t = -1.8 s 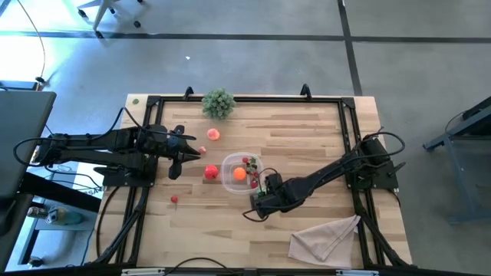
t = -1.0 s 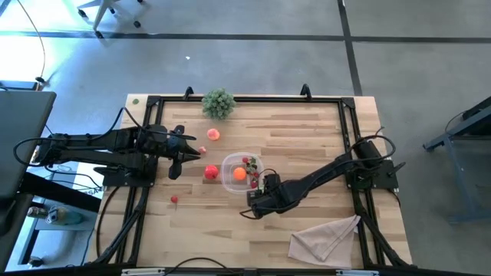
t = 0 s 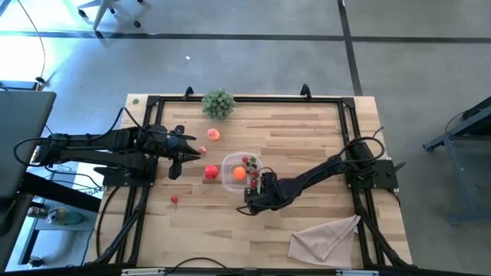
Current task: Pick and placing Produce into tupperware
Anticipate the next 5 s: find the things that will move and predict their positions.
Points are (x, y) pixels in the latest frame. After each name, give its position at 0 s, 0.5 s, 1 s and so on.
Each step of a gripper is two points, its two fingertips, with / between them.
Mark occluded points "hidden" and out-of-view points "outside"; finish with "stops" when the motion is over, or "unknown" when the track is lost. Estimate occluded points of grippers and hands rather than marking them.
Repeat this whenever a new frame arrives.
light green round vegetable: (262, 192) (262, 192) (262, 192) (262, 192) (262, 192) (262, 192) (262, 192) (262, 191) (257, 183) (252, 176) (249, 171)
robot's right gripper: (254, 195)/(267, 195) (253, 195)/(267, 195) (254, 195)/(267, 195) (254, 194)/(267, 194) (255, 194)/(267, 194) (255, 194)/(267, 194) (255, 194)/(267, 194) (256, 195)/(267, 195) (260, 199)/(271, 199) (247, 181)/(257, 181) (241, 174)/(251, 173)

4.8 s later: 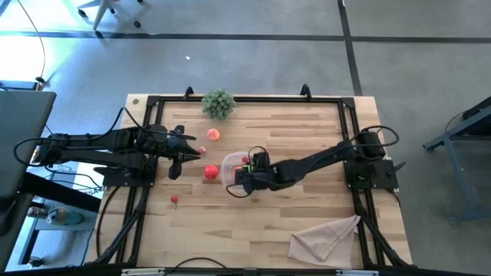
robot's right gripper: (241, 173)/(251, 172) (242, 176)/(253, 175) (245, 178)/(255, 177) (246, 181)/(256, 179) (245, 181)/(255, 179) (243, 180)/(256, 178) (239, 179)/(251, 176) (255, 158)/(265, 147) (254, 158)/(264, 147) (285, 139)/(291, 133) (295, 132)/(299, 130)

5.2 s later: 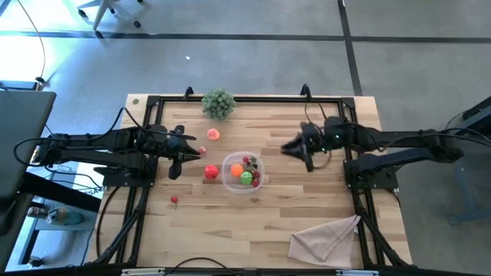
robot's left gripper: (200, 155)/(200, 158) (200, 155)/(200, 158) (200, 155)/(200, 157) (202, 153)/(202, 155) (204, 151)/(204, 154) (182, 137)/(184, 138) (170, 129)/(172, 130) (178, 136)/(180, 136) (175, 136)/(177, 136) stops

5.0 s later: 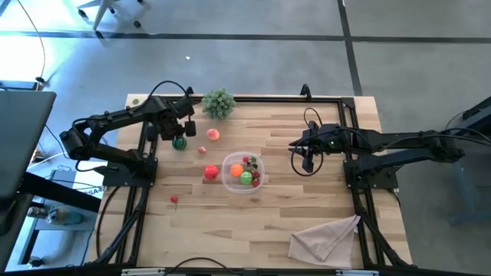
robot's left gripper: (174, 140)/(177, 140) (174, 141)/(180, 140) (173, 142)/(186, 140) (170, 142)/(187, 139) (171, 144)/(188, 141) stops

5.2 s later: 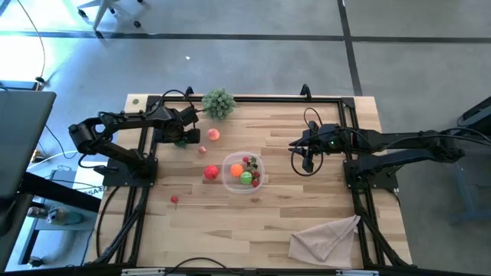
dark green toy watermelon: (180, 141) (180, 141) (180, 141) (179, 141) (179, 140) (179, 140) (180, 140) (185, 137) (190, 135) (209, 146) (232, 162)
robot's left gripper: (174, 142)/(188, 142) (174, 141)/(188, 142) (173, 141)/(188, 142) (173, 141)/(187, 141) (173, 141)/(186, 141) (173, 141)/(186, 141) (173, 141)/(185, 141) (176, 140)/(188, 139) (191, 133)/(203, 134) (217, 140)/(229, 144) (231, 155)/(242, 160)

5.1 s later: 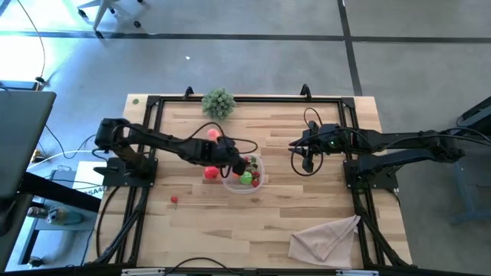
orange fruit: (237, 170) (234, 174) (231, 178) (229, 178) stops
robot's left gripper: (231, 156)/(242, 161) (231, 158)/(242, 164) (231, 160)/(242, 166) (230, 159)/(244, 167) (236, 164)/(247, 169) (232, 153)/(243, 156) (210, 143)/(228, 136) (204, 139)/(222, 133) (206, 133)/(223, 127) (206, 137)/(222, 131) (206, 137)/(222, 131)

